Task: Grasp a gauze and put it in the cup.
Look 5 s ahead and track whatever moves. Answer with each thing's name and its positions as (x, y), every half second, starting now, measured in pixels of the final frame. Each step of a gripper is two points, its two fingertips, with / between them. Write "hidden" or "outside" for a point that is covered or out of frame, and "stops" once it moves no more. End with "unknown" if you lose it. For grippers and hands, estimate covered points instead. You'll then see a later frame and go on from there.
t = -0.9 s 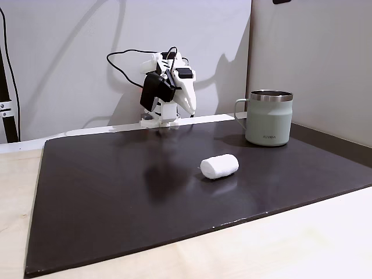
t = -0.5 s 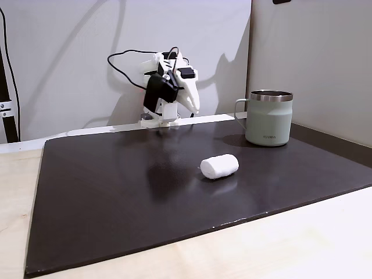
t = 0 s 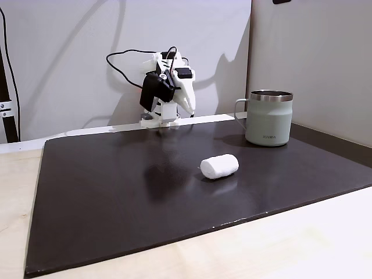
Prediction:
white gauze roll: (219, 166) (219, 166) (219, 166) (219, 166) (223, 167) (220, 167) (216, 145) (234, 79) (249, 56) (259, 70) (268, 83)
white robot gripper: (191, 114)/(194, 110) (195, 98)/(198, 94) (196, 110)/(204, 103) (199, 137)/(209, 137) (205, 158)/(219, 163) (217, 164)/(235, 169) (217, 145)/(229, 150) (233, 86)/(244, 89) (245, 66)/(256, 67) (253, 79)/(264, 78) (261, 92)/(271, 89)

